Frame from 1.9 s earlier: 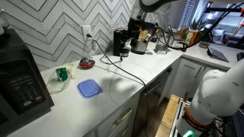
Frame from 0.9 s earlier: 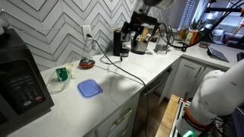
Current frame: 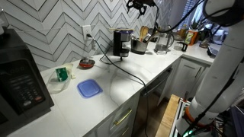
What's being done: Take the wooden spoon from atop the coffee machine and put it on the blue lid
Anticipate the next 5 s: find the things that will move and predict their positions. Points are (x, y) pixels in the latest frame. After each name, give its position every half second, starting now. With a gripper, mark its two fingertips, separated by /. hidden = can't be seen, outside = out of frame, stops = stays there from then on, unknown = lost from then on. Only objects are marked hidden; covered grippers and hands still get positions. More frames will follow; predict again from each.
gripper: (138, 18)/(128, 14) (135, 23)/(126, 20) (135, 23)/(126, 19) (135, 23)/(126, 19) (135, 25)/(126, 21) (131, 28)/(125, 24) (129, 31)/(126, 29) (130, 32)/(127, 29) (130, 31)/(126, 27) (128, 32)/(123, 28) (128, 33)/(124, 30)

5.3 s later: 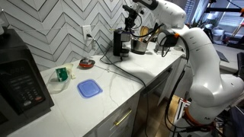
wooden spoon: (121, 30) (120, 25) (120, 21) (119, 18) (118, 20) (116, 30) (114, 40) (109, 49) (105, 53) (94, 66) (91, 72)
gripper: (127, 31)/(126, 30) (127, 29)/(127, 28) (127, 21)/(126, 21) (122, 16)/(121, 16) (121, 19)/(120, 19) (119, 26)/(118, 25) (114, 37)/(113, 37) (109, 47)/(108, 47) (106, 49)/(105, 49) (93, 61)/(92, 62) (93, 70)/(92, 70)

